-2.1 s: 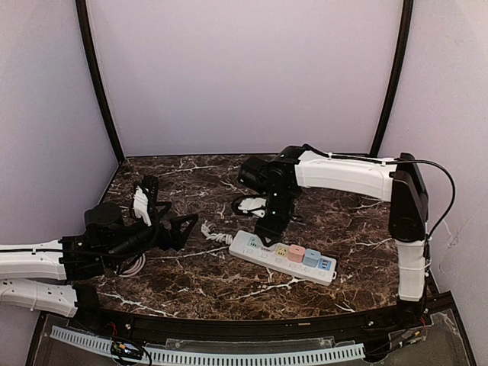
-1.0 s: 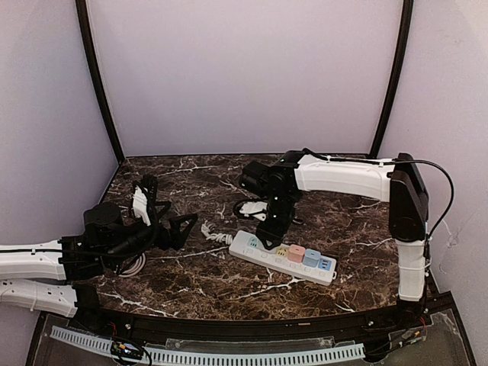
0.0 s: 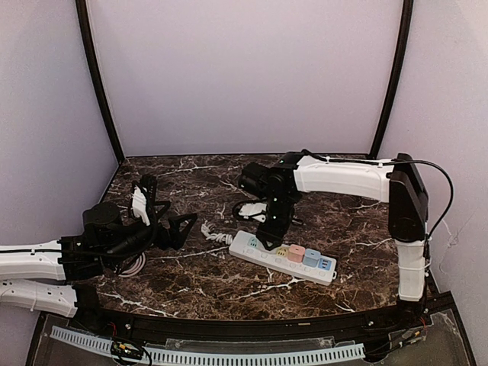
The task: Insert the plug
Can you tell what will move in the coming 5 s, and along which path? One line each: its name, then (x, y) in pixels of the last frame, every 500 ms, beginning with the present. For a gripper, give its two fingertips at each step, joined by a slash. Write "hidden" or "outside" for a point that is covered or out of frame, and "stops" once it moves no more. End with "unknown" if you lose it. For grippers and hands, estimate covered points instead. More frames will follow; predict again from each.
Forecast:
left gripper: (197, 216)/(171, 203) (196, 215)/(170, 202) (195, 214)/(169, 201) (195, 214)/(169, 202) (194, 215)/(169, 203) (195, 216)/(169, 203) (196, 218)/(172, 206) (211, 227)/(193, 218) (264, 240)/(253, 229) (276, 244)/(273, 232) (278, 247)/(280, 232)
right gripper: (268, 249)/(274, 236) (267, 248)/(273, 236) (267, 250)/(274, 237) (267, 250)/(274, 237) (268, 250)/(274, 237) (267, 251)/(274, 237) (263, 252)/(276, 235) (264, 233)/(280, 232) (288, 214)/(301, 227) (306, 210)/(321, 230) (314, 210)/(330, 232)

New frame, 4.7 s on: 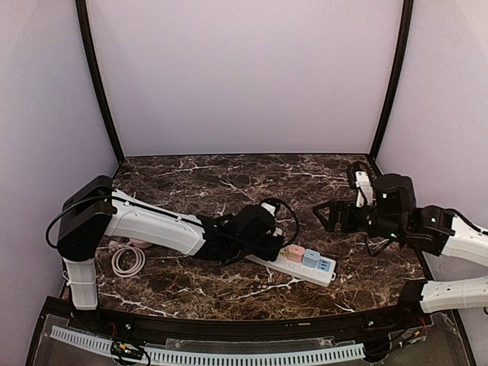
white power strip: (283, 258) (281, 257) (250, 231) (216, 210) (197, 204) stops
white cube plug adapter: (269, 239) (269, 238) (235, 216) (199, 197) (180, 191) stops
small pink charger: (296, 253) (294, 252) (259, 224) (224, 202) (204, 195) stops
small blue charger: (311, 258) (309, 258) (273, 227) (237, 203) (217, 195) stops
left gripper: (280, 246)/(281, 233) (276, 247)/(279, 232) (241, 224)/(243, 209) (206, 204)/(207, 190) (186, 196)/(187, 183) (182, 186)/(183, 172) (151, 194)/(152, 178) (137, 203)/(137, 187) (134, 211)/(132, 196) (132, 215)/(129, 200) (133, 215)/(130, 200)
right gripper: (313, 209)/(329, 231) (315, 211)/(331, 233) (315, 213)/(331, 235) (312, 216)/(328, 237) (309, 215)/(323, 236) (313, 202)/(323, 227) (313, 199)/(319, 224) (326, 201)/(329, 224) (347, 206)/(347, 225) (360, 206)/(358, 223) (361, 196)/(359, 216)

